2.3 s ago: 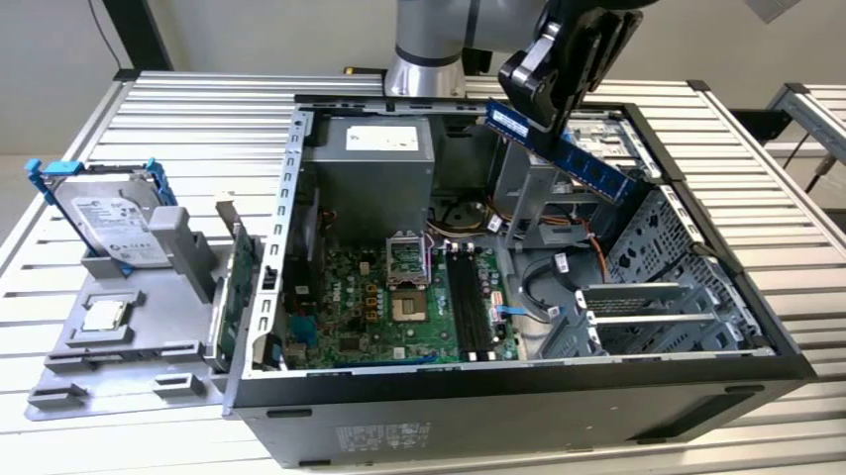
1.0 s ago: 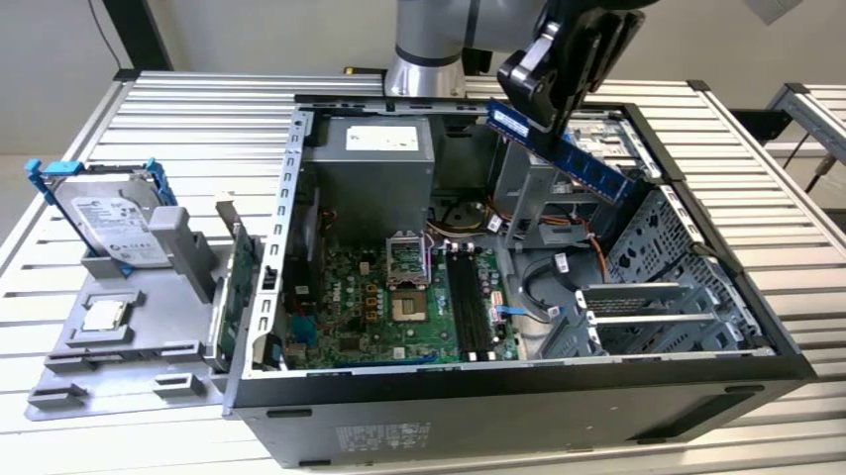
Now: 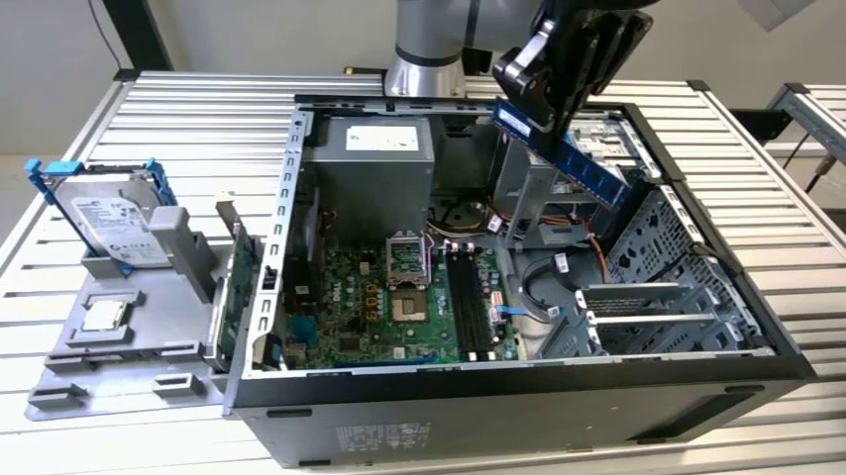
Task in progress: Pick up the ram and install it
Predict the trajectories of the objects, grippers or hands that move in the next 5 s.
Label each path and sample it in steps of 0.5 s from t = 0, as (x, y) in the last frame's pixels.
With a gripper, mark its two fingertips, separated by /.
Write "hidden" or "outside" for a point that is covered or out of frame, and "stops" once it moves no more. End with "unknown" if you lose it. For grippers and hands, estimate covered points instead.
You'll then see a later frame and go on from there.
blue RAM stick: (559, 154) (560, 155) (558, 156) (551, 158) (538, 159) (534, 160) stops
gripper: (543, 147)/(543, 147) (544, 148)/(544, 148) (544, 148)/(544, 148) (535, 149)/(535, 149) (519, 149)/(519, 149) stops

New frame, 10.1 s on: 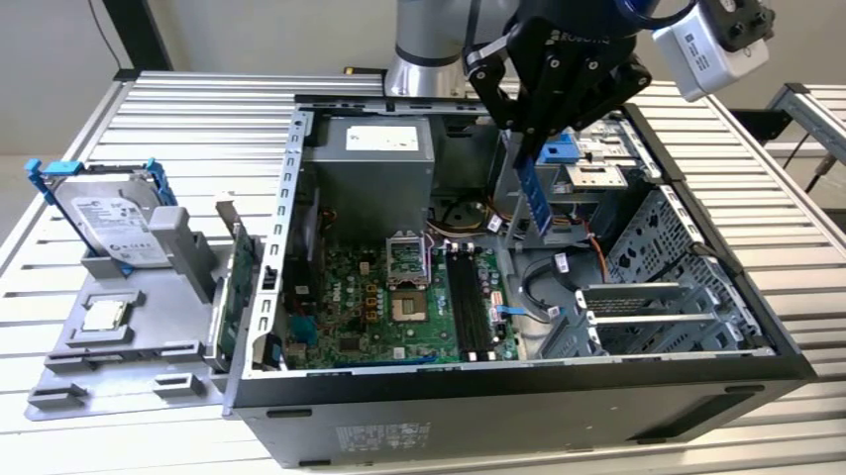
blue RAM stick: (526, 179) (525, 182) (524, 185) (524, 189) (524, 191) (524, 192) (523, 193) (522, 195) stops
gripper: (520, 163)/(520, 163) (519, 166)/(519, 166) (518, 169)/(518, 169) (517, 172)/(517, 172) (516, 175)/(516, 175) (516, 176)/(516, 176) (516, 176)/(516, 176) stops

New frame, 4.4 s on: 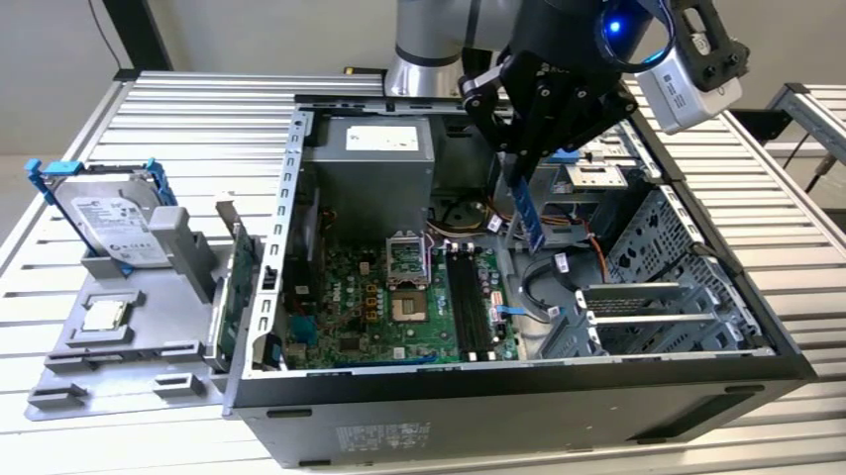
blue RAM stick: (521, 198) (521, 199) (521, 201) (520, 204) (519, 206) (518, 209) (517, 212) (516, 216) (515, 219) stops
gripper: (515, 181)/(515, 181) (514, 182)/(514, 182) (514, 184)/(514, 184) (513, 186)/(513, 186) (512, 189)/(512, 189) (511, 192)/(511, 192) (510, 196)/(510, 196) (509, 198)/(509, 198) (508, 201)/(508, 201) stops

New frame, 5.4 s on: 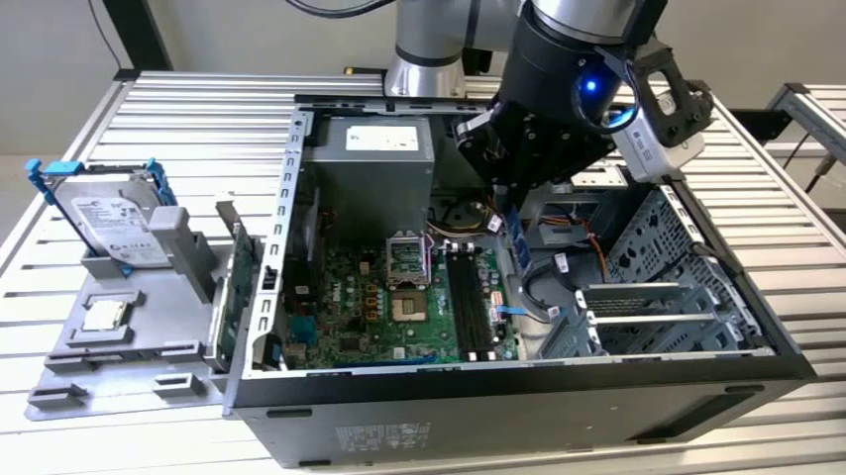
blue RAM stick: (513, 226) (515, 228) (516, 228) (516, 228) (516, 230) (515, 233) (514, 236) (513, 238) (513, 240) stops
gripper: (507, 208)/(507, 208) (510, 209)/(510, 209) (512, 209)/(512, 209) (512, 209)/(512, 209) (511, 212)/(511, 212) (510, 214)/(510, 214) (510, 216)/(510, 216) (509, 218)/(509, 218) (508, 221)/(508, 221) (507, 224)/(507, 224) (506, 227)/(506, 227)

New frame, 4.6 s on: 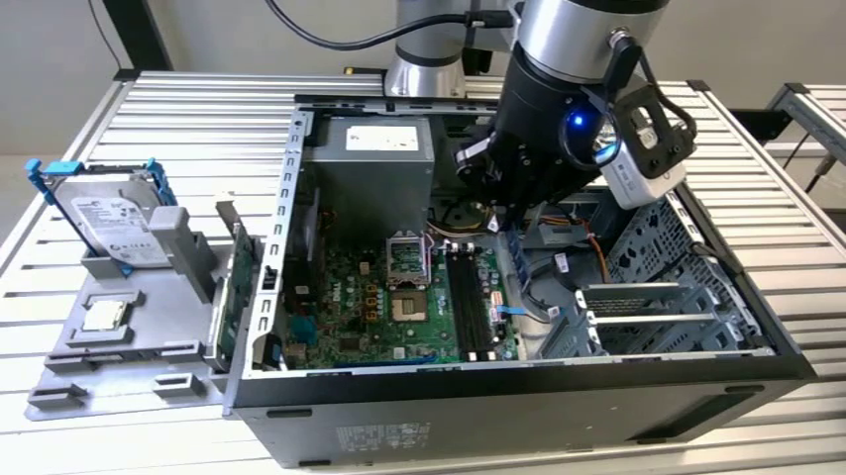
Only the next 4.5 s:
blue RAM stick: (512, 244) (511, 246) (510, 247) (510, 250) (509, 252) (508, 254) (507, 257) (506, 259) (505, 263) (504, 267)
gripper: (507, 225)/(507, 225) (506, 227)/(506, 227) (506, 227)/(506, 227) (506, 227)/(506, 227) (505, 229)/(505, 229) (504, 235)/(504, 235) (503, 236)/(503, 236) (503, 240)/(503, 240) (502, 244)/(502, 244) (500, 246)/(500, 246)

